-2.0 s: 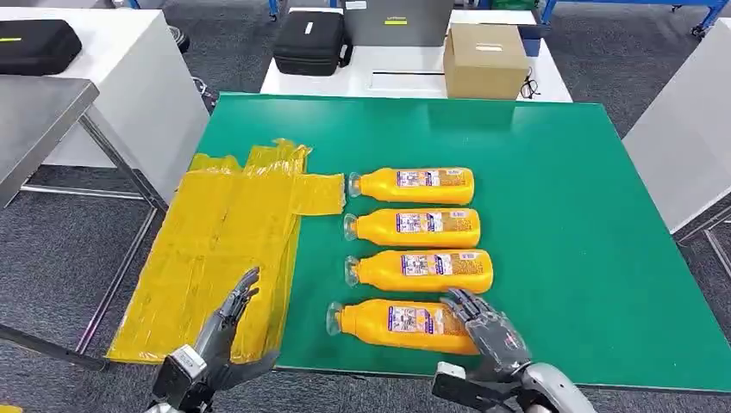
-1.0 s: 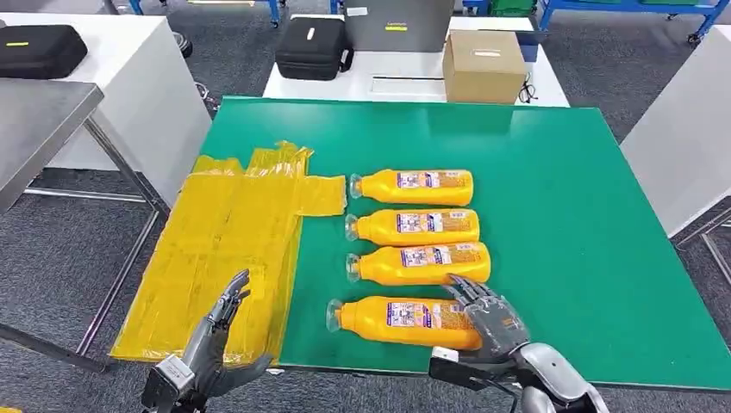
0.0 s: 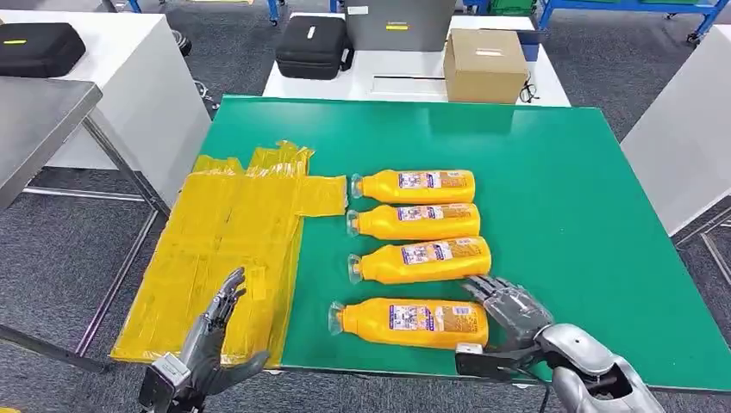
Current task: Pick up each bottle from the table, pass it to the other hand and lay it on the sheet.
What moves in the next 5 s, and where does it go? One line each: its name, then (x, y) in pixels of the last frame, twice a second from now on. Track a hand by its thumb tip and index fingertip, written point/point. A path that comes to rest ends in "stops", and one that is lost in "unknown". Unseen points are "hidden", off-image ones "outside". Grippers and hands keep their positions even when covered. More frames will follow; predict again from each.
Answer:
orange detergent bottle: (412, 323) (411, 323) (411, 327) (400, 318) (388, 309) (378, 302) (376, 302) (374, 304) (373, 305) (370, 301) (363, 296)
orange detergent bottle: (423, 261) (423, 260) (424, 265) (421, 257) (419, 249) (417, 243) stops
left robot hand: (267, 354)/(242, 269) (264, 350)/(240, 267) (262, 347)/(236, 266) (262, 345)/(236, 265) (262, 343)/(236, 264) (262, 341)/(235, 264) (258, 342)/(230, 266) (253, 343)/(225, 268) stops
right robot hand: (471, 350)/(464, 285) (471, 350)/(461, 285) (471, 363)/(460, 299) (452, 351)/(442, 289) (433, 338)/(424, 279) (417, 328)/(407, 271) (429, 326)/(420, 269) (441, 332)/(431, 272) (428, 337)/(416, 276) (396, 332)/(385, 273) (365, 324)/(360, 266)

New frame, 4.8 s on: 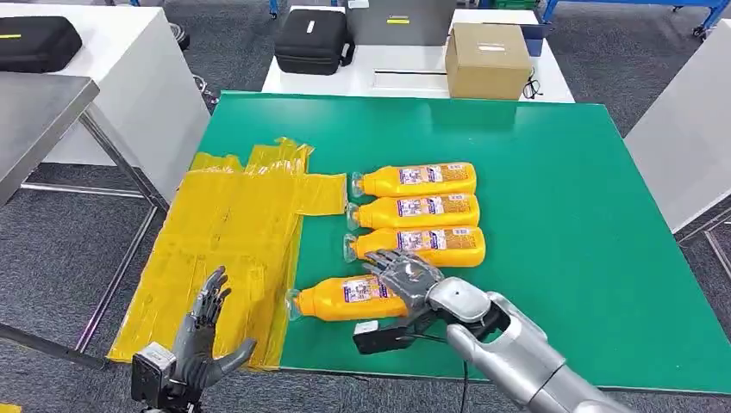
orange detergent bottle: (364, 297) (361, 296) (362, 291) (362, 289) (360, 289) (356, 290) (356, 292) (355, 289) (346, 279) (315, 299) (307, 300)
orange detergent bottle: (417, 248) (405, 242) (408, 234) stops
left robot hand: (252, 340)/(223, 268) (254, 339)/(223, 267) (258, 333)/(227, 264) (256, 335)/(225, 265) (256, 336)/(226, 266) (253, 334)/(222, 264) (250, 333)/(217, 262) (248, 333)/(215, 261) (252, 336)/(220, 262) (269, 330)/(235, 246) (284, 323)/(257, 242)
right robot hand: (370, 324)/(363, 266) (356, 323)/(354, 267) (368, 315)/(370, 258) (381, 312)/(384, 257) (379, 314)/(379, 259) (377, 313)/(376, 263) (379, 313)/(378, 264) (385, 311)/(374, 263) (386, 309)/(366, 254) (359, 338)/(338, 276) (349, 342)/(329, 279)

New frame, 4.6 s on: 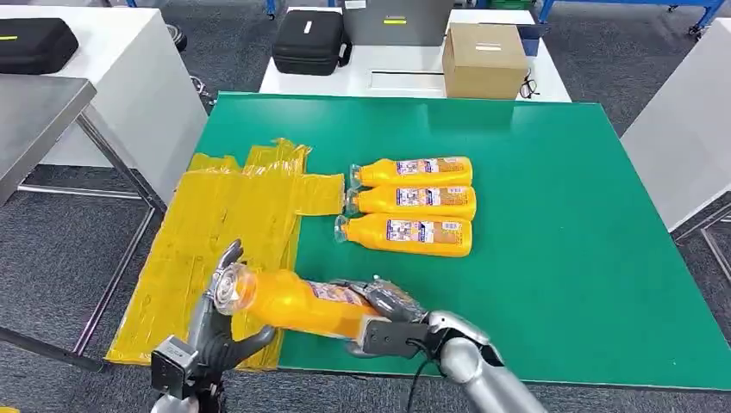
orange detergent bottle: (307, 305) (307, 299) (307, 294) (306, 289) (300, 295) (263, 291) (199, 272) (164, 294) (168, 297) (183, 292) (184, 284)
left robot hand: (273, 329)/(239, 242) (286, 322)/(261, 243) (300, 316)/(284, 243) (313, 309)/(306, 244) (316, 315)/(307, 257) (288, 311)/(273, 255) (236, 285)/(186, 240) (211, 290)/(185, 254) (217, 295)/(211, 254) (232, 299)/(241, 249) (257, 294)/(250, 224)
right robot hand: (352, 346)/(331, 282) (348, 341)/(329, 278) (344, 336)/(327, 274) (340, 331)/(324, 270) (329, 330)/(315, 265) (350, 324)/(353, 269) (380, 307)/(397, 239) (394, 298)/(412, 225) (395, 297)/(411, 223) (392, 299)/(405, 225) (391, 299)/(403, 225)

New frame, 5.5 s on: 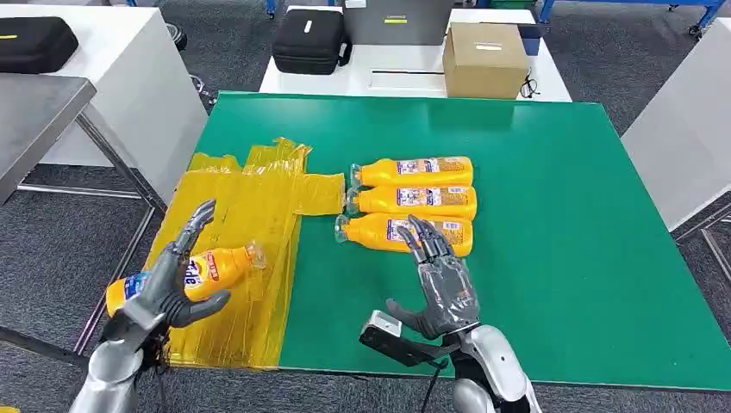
orange detergent bottle: (407, 235) (407, 235) (407, 235) (407, 235) (407, 235) (407, 235) (407, 235) (406, 236) (407, 239) (409, 246) (410, 251)
left robot hand: (227, 294)/(214, 202) (250, 340)/(218, 226) (262, 349)/(229, 232) (271, 353)/(236, 236) (272, 350)/(235, 236) (270, 353)/(231, 241) (266, 353)/(228, 242) (263, 350)/(226, 240) (261, 348)/(225, 239) (260, 345)/(225, 237) (259, 342)/(225, 236)
right robot hand: (387, 301)/(399, 228) (365, 267)/(377, 209) (363, 253)/(376, 201) (366, 245)/(384, 198) (380, 245)/(402, 202) (391, 248)/(414, 209) (394, 251)/(416, 212) (395, 254)/(415, 214) (400, 260)/(416, 219) (411, 271)/(424, 226) (420, 281)/(433, 233)

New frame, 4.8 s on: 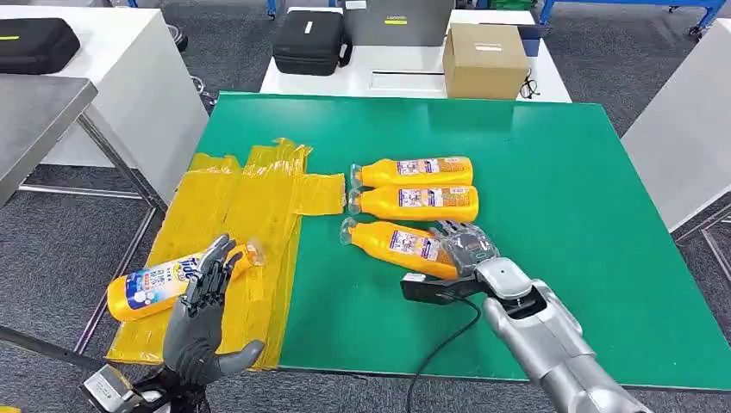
orange detergent bottle: (410, 249) (411, 253) (387, 243) (387, 242) (387, 243) (383, 239) (372, 228) (376, 204) (387, 227) (380, 245) (394, 249)
left robot hand: (260, 343)/(226, 236) (257, 340)/(223, 236) (262, 342)/(227, 238) (258, 335)/(220, 236) (252, 333)/(211, 235) (246, 331)/(201, 234) (237, 331)/(189, 232) (240, 335)/(192, 236) (241, 319)/(185, 226) (222, 294)/(183, 202) (228, 291)/(187, 216)
right robot hand: (417, 276)/(429, 229) (425, 289)/(439, 237) (399, 272)/(412, 228) (386, 262)/(399, 224) (386, 264)/(398, 224) (385, 263)/(394, 219) (381, 258)/(386, 209) (399, 245)/(400, 183) (413, 269)/(410, 205) (409, 292)/(404, 229) (420, 299)/(418, 233)
human hand on the left: outside outside outside outside outside (542, 10)/(535, 15) (586, 20)/(578, 28) (621, 44)/(611, 55) (630, 75)/(618, 89) (577, 124)/(561, 135) (472, 168)/(440, 153)
human hand on the right: outside outside outside outside outside outside outside outside outside (607, 141)/(594, 155) (477, 183)/(455, 187)

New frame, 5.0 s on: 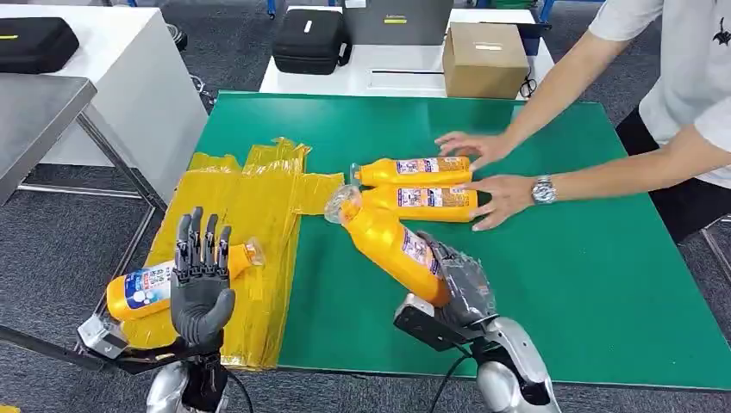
orange detergent bottle: (394, 249) (387, 260) (355, 293) (333, 301) (318, 308) (312, 316) (307, 321) (302, 324) (288, 318) (255, 309) (230, 298)
orange detergent bottle: (416, 203) (432, 245) (420, 298) (411, 302) stops
orange detergent bottle: (413, 172) (435, 202) (412, 235) (407, 239) stops
left robot hand: (228, 291)/(187, 216) (266, 289)/(227, 217) (282, 299)/(255, 220) (303, 323)/(291, 238) (317, 338)/(314, 250) (318, 345)/(317, 257) (317, 349)/(323, 281) (316, 353)/(315, 293) (307, 347)/(308, 291) (284, 333)/(277, 280) (268, 316)/(256, 266)
right robot hand: (420, 299)/(418, 233) (413, 308)/(411, 237) (383, 337)/(375, 266) (361, 341)/(350, 270) (350, 346)/(336, 276) (346, 351)/(326, 283) (341, 357)/(320, 289) (343, 370)/(327, 299) (349, 359)/(336, 285) (379, 307)/(383, 229) (397, 282)/(416, 203)
human hand on the left: (472, 168)/(440, 153) (492, 208)/(457, 189) (474, 245)/(440, 225) (494, 240)/(445, 214) (594, 167)/(568, 160) (659, 110)/(649, 121) (628, 60)/(623, 68) (586, 27)/(580, 32) (560, 6)/(554, 9) outside outside
human hand on the right: (477, 183)/(455, 187) (484, 222)/(466, 234) (480, 267)/(459, 282) (485, 260)/(471, 271) (591, 189)/(586, 201) (652, 108)/(647, 125) (623, 42)/(616, 59) (587, 14)/(580, 29) outside outside outside

